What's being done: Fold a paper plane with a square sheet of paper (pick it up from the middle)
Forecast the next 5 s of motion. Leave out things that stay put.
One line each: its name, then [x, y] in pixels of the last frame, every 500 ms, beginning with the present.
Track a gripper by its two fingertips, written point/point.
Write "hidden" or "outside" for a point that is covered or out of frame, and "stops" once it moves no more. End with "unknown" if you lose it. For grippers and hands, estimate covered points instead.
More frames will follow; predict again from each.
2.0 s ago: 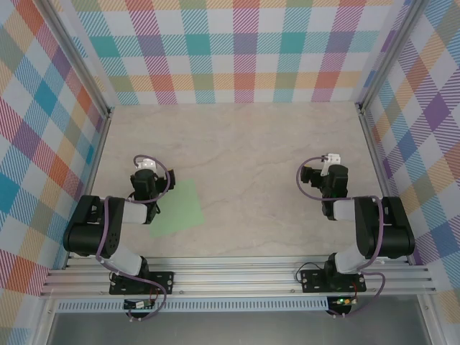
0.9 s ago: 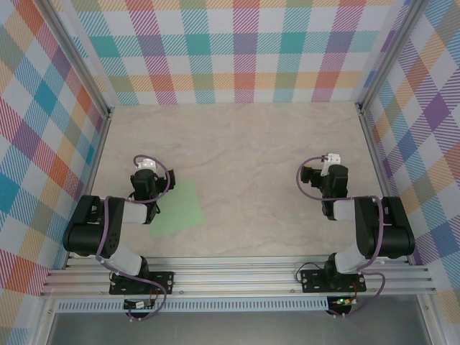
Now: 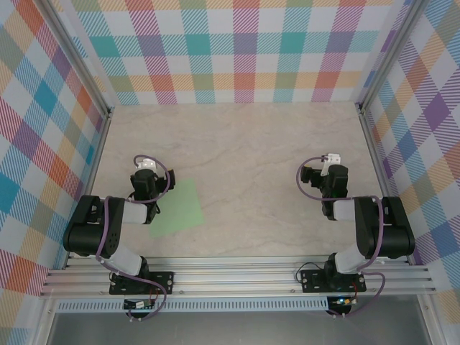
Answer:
light green square paper: [173, 208] [173, 208] [173, 208] [173, 208] [174, 207] [182, 199] [192, 192] [194, 192] [194, 192] [197, 193] [234, 193]
robot's left gripper: [143, 174]/[167, 171] [136, 163]/[161, 158] [153, 187]/[172, 172] [161, 215]/[178, 198] [166, 220]/[184, 204] [175, 211]/[193, 197] [196, 203]/[215, 191] [161, 204]/[180, 189] [154, 217]/[175, 202] [156, 218]/[177, 204] [165, 217]/[185, 203]
robot's right gripper: [307, 166]/[331, 168] [311, 155]/[336, 159] [296, 173]/[315, 185] [283, 183]/[299, 195] [277, 186]/[292, 199] [275, 191]/[291, 203] [275, 191]/[291, 204] [229, 176]/[247, 183] [192, 170]/[211, 176] [196, 179]/[215, 184] [234, 182]/[252, 190]

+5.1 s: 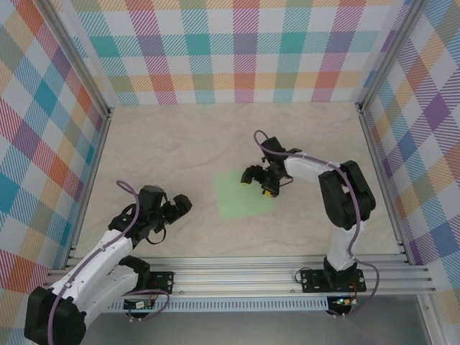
light green square paper: [243, 193] [246, 193] [249, 194] [254, 195] stops
robot's left gripper: [168, 217]/[187, 204] [169, 214]/[189, 201] [166, 211]/[184, 198] [170, 217]/[190, 204] [167, 214]/[188, 202] [164, 211]/[186, 200] [166, 207]/[188, 196] [174, 208]/[196, 197] [177, 207]/[198, 196] [179, 206]/[199, 194] [181, 206]/[202, 195]
robot's right gripper: [244, 184]/[262, 193] [240, 179]/[257, 186] [243, 179]/[259, 189] [246, 180]/[266, 190] [249, 181]/[273, 185] [244, 185]/[269, 184] [239, 186]/[264, 185] [238, 189]/[263, 189] stops

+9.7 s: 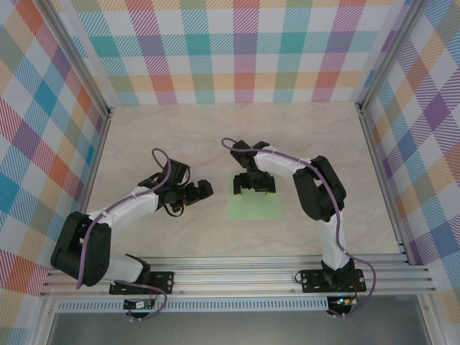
light green square paper: [255, 196] [255, 196] [255, 195] [254, 193] [253, 189] [243, 185] [246, 198] [250, 198] stops
robot's left gripper: [189, 203]/[210, 193] [189, 203]/[210, 193] [189, 203]/[210, 194] [189, 203]/[210, 194] [189, 204]/[210, 194] [197, 197]/[215, 185] [209, 198]/[225, 187] [222, 202]/[239, 192] [230, 199]/[243, 192] [240, 199]/[247, 196] [242, 199]/[243, 199]
robot's right gripper: [242, 194]/[266, 192] [241, 191]/[265, 190] [239, 192]/[263, 191] [243, 192]/[259, 191] [247, 184]/[254, 185] [242, 178]/[248, 183] [246, 190]/[255, 197] [252, 189]/[263, 197] [252, 194]/[263, 201] stops

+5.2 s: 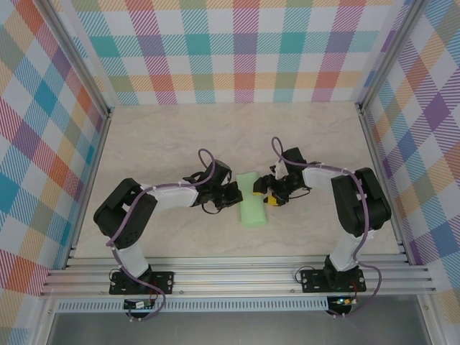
light green square paper: [252, 199] [251, 199] [250, 199] [248, 190] [245, 186] [247, 193] [249, 193] [250, 194] stops
robot's left gripper: [241, 200]/[242, 200] [240, 201]/[241, 201] [239, 201]/[241, 200] [221, 191]/[229, 188] [214, 193]/[224, 188] [223, 199]/[233, 194] [230, 198]/[241, 192] [237, 196]/[243, 193] [241, 194]/[241, 194] [241, 194]/[241, 194] [234, 191]/[238, 189]
robot's right gripper: [253, 193]/[264, 201] [251, 195]/[260, 201] [250, 196]/[256, 200] [249, 181]/[253, 185] [243, 184]/[249, 189] [249, 190]/[259, 197] [253, 190]/[264, 196] [253, 192]/[264, 198] [255, 191]/[266, 198] [258, 190]/[267, 197] [257, 194]/[268, 201]

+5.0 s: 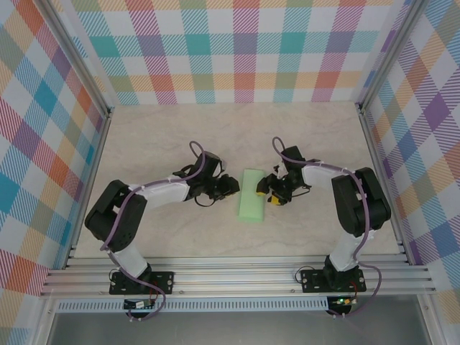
robot's left gripper: [234, 191]/[238, 189] [224, 187]/[230, 184] [222, 188]/[229, 185] [222, 188]/[229, 185] [231, 192]/[233, 191] [242, 193]/[242, 193] [242, 197]/[242, 197] stops
robot's right gripper: [257, 194]/[268, 201] [255, 195]/[268, 201] [254, 195]/[269, 201] [254, 196]/[269, 201] [254, 196]/[269, 201] [254, 196]/[269, 201] [254, 196]/[269, 201] [259, 181]/[266, 184] [256, 191]/[256, 191] [260, 198]/[260, 198] [260, 199]/[261, 199]

